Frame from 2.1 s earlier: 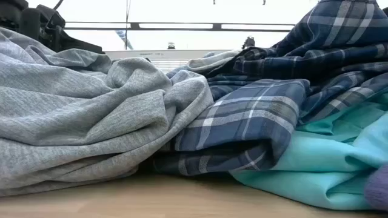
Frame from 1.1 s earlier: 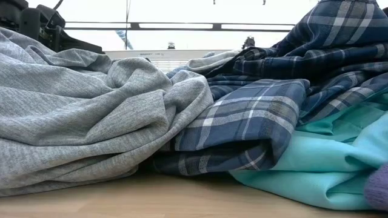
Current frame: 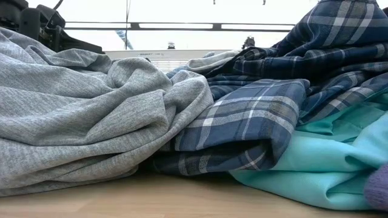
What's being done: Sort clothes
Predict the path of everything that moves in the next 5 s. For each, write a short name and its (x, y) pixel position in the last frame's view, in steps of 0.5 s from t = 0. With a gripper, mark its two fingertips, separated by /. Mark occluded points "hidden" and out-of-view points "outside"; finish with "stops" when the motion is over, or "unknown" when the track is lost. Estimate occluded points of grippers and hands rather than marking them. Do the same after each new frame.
robot's right gripper: (303, 106)/(302, 106) (303, 106)/(302, 106) (303, 106)/(302, 106) (303, 106)/(302, 106) (303, 106)/(302, 106) (302, 100)/(301, 100) (299, 91)/(298, 91) (294, 28)/(293, 29) (273, 36)/(269, 42) (260, 79)/(254, 83) (239, 49)/(239, 49)

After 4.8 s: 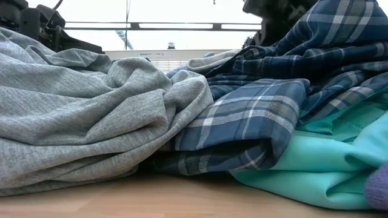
purple sock: hidden hidden hidden hidden (193, 18) (197, 27) hidden hidden hidden hidden hidden
robot's left gripper: (103, 54)/(100, 49) (103, 54)/(100, 49) (104, 53)/(100, 49) (103, 53)/(100, 49) (104, 52)/(100, 47) (104, 51)/(100, 46) (104, 51)/(100, 46) (104, 50)/(101, 47) (104, 49)/(101, 48) (98, 34)/(92, 26) (102, 17)/(96, 8)
robot's right gripper: (246, 68)/(246, 69) (240, 56)/(239, 59) (243, 80)/(240, 87) (229, 54)/(229, 54) outside (191, 38)/(194, 41) (188, 36)/(193, 42) (239, 34)/(241, 43) (246, 7)/(245, 19) (231, 61)/(229, 71) (226, 49)/(225, 63)

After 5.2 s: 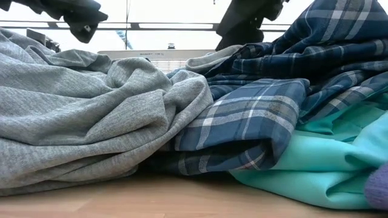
light gray sock: (212, 60) (212, 60) (206, 56) (199, 53) (191, 30) (190, 24) hidden hidden hidden hidden hidden
robot's left gripper: (105, 19)/(99, 9) (97, 20)/(91, 9) (97, 29)/(91, 19) (98, 29)/(91, 19) (99, 29)/(93, 20) (97, 46)/(90, 38) (96, 45)/(89, 36) (96, 45)/(89, 36) (96, 44)/(90, 35) (96, 41)/(89, 31) (94, 41)/(87, 31)
robot's right gripper: (221, 35)/(219, 51) (233, 46)/(231, 56) (234, 57)/(234, 58) (202, 26)/(202, 26) outside outside (206, 31)/(209, 33) outside outside outside/(296, 7) (281, 81)/(281, 83)

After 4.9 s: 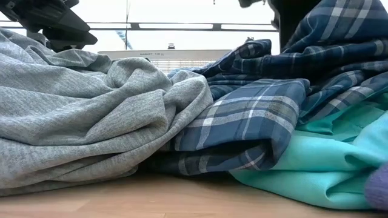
navy plaid shirt: (286, 88) (274, 88) (253, 84) (251, 79) (250, 77) (254, 87) (255, 90) (255, 90) (255, 90) (255, 90) (246, 95)
robot's left gripper: (94, 41)/(87, 31) (94, 41)/(87, 31) (94, 41)/(87, 31) (95, 43)/(88, 34) (96, 46)/(90, 38) (96, 49)/(89, 41) (96, 48)/(90, 40) (95, 48)/(89, 40) (92, 53)/(86, 45) stops
robot's right gripper: (287, 66)/(285, 70) (262, 105)/(262, 105) outside outside outside (179, 31)/(179, 31) (191, 29)/(194, 33) outside/(236, 3) (294, 15)/(296, 23) (337, 37)/(342, 47) (278, 70)/(286, 86)

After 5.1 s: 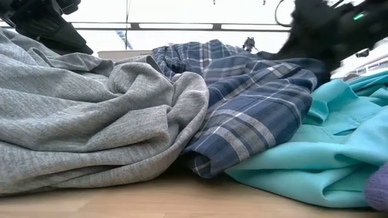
navy plaid shirt: (244, 97) (231, 91) (226, 83) (221, 82) (217, 87) (222, 96) (223, 94) (223, 94) (223, 94) (223, 94) (219, 94)
robot's left gripper: (91, 52)/(84, 44) (91, 52)/(85, 44) (92, 51)/(85, 43) (96, 52)/(90, 45) (97, 57)/(91, 52) (97, 57)/(91, 51) (96, 57)/(91, 51) (95, 57)/(90, 51) (95, 57)/(90, 51) (94, 56)/(88, 49) (94, 53)/(88, 45)
robot's right gripper: (258, 75)/(266, 88) (189, 80)/(190, 81) outside outside (162, 27)/(162, 27) (172, 83)/(174, 84) (177, 93)/(186, 98) (194, 27)/(202, 37) outside/(237, 0) (232, 68)/(245, 74) (184, 92)/(195, 103)

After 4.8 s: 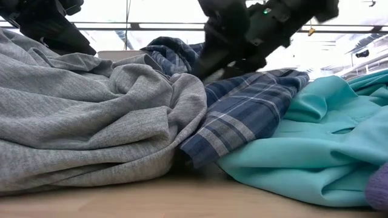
navy plaid shirt: (222, 94) (215, 93) (192, 58) (197, 49) (198, 75) (199, 89) (200, 92) stops
robot's right gripper: (186, 85)/(200, 100) (169, 73)/(170, 73) outside/(155, 0) outside (176, 46)/(176, 47) (177, 93)/(181, 95) (205, 30)/(209, 35) (260, 40)/(264, 43) (269, 100)/(273, 101) (263, 117)/(267, 116) (247, 112)/(247, 112)

